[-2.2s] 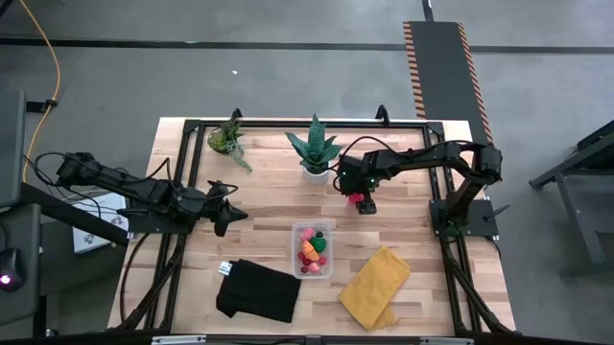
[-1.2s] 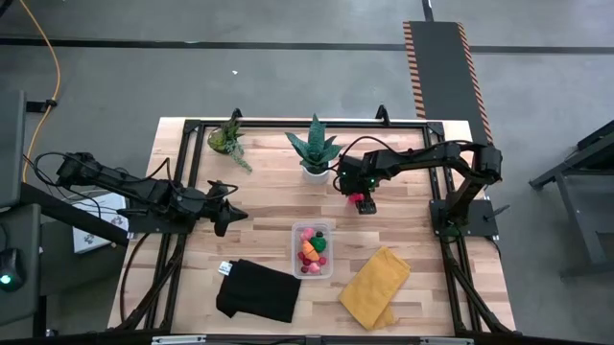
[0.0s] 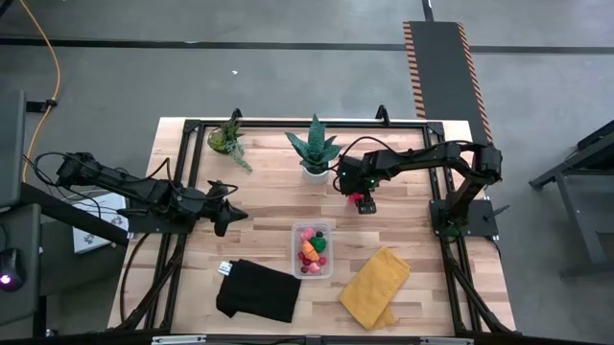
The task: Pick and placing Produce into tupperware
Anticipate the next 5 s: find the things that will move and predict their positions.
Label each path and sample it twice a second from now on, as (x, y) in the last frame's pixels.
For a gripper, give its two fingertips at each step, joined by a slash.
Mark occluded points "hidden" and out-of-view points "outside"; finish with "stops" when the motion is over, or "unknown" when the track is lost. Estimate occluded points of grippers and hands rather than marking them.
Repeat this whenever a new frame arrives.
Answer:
red toy tomato: (356, 195) (356, 195) (356, 195) (356, 194) (357, 193) (360, 191) (363, 190) (364, 182) (363, 173) (360, 164) (359, 161)
robot's right gripper: (357, 203)/(355, 188) (357, 203)/(355, 189) (357, 203)/(356, 189) (357, 202)/(356, 187) (357, 202)/(357, 187) (360, 201)/(360, 186) (361, 200)/(362, 185) (361, 192)/(364, 177) (359, 182)/(362, 167) (357, 172)/(357, 157) (356, 167)/(354, 153)

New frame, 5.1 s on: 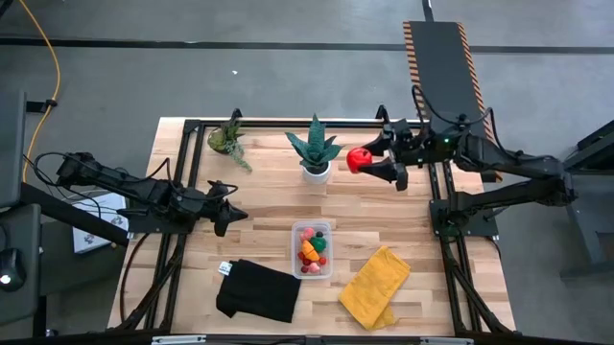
red toy tomato: (359, 160) (346, 175) (334, 190) (326, 207) (320, 223) (315, 236) (311, 243) stops
robot's left gripper: (247, 216)/(247, 216) (247, 215)/(247, 215) (239, 207)/(239, 207) (216, 203)/(216, 203) (213, 204)/(213, 204) (209, 205)/(209, 205) (206, 207)/(206, 207) (205, 207)/(205, 207) stops
robot's right gripper: (357, 167)/(354, 153) (349, 180)/(346, 163) (331, 198)/(331, 182) (324, 216)/(324, 199) (320, 232)/(320, 216) (316, 248)/(316, 232) (311, 252)/(312, 236) stops

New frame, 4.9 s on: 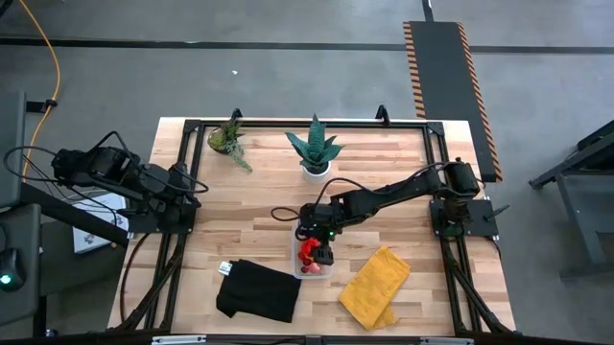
red toy tomato: (310, 246) (310, 246) (311, 246) (316, 254) (317, 265) stops
robot's left gripper: (201, 206)/(201, 206) (201, 206)/(201, 206) (201, 206)/(201, 206) (201, 206)/(201, 206) (201, 205)/(201, 205) (209, 200)/(209, 200) (199, 179)/(199, 179) (201, 174)/(201, 174) (212, 189)/(212, 189) (220, 195)/(220, 195) (228, 204)/(228, 204)
robot's right gripper: (309, 256)/(309, 240) (310, 256)/(309, 240) (309, 256)/(309, 238) (304, 249)/(304, 230) (307, 244)/(307, 225) (302, 234)/(303, 215) (294, 198)/(295, 185) (298, 185)/(298, 184) (301, 188)/(301, 188) (297, 184)/(297, 184) (300, 174)/(300, 174)

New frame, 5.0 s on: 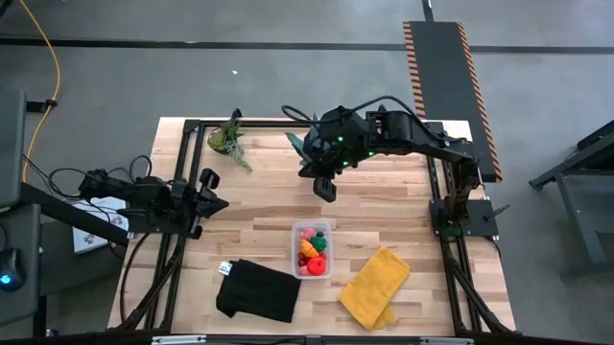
robot's left gripper: (228, 204)/(228, 204) (230, 205)/(230, 205) (232, 207)/(232, 207) (236, 210)/(236, 210) (238, 214)/(238, 214) (238, 214)/(238, 214) (238, 213)/(238, 213) (238, 214)/(238, 214) (238, 214)/(238, 214) (238, 214)/(238, 214) (237, 220)/(237, 220)
robot's right gripper: (300, 174)/(300, 174) (304, 180)/(304, 180) (351, 162)/(351, 162) (389, 176)/(389, 176) (403, 182)/(403, 182) (407, 184)/(407, 184) (397, 188)/(397, 188) (387, 182)/(387, 182) (384, 184)/(384, 184) stops

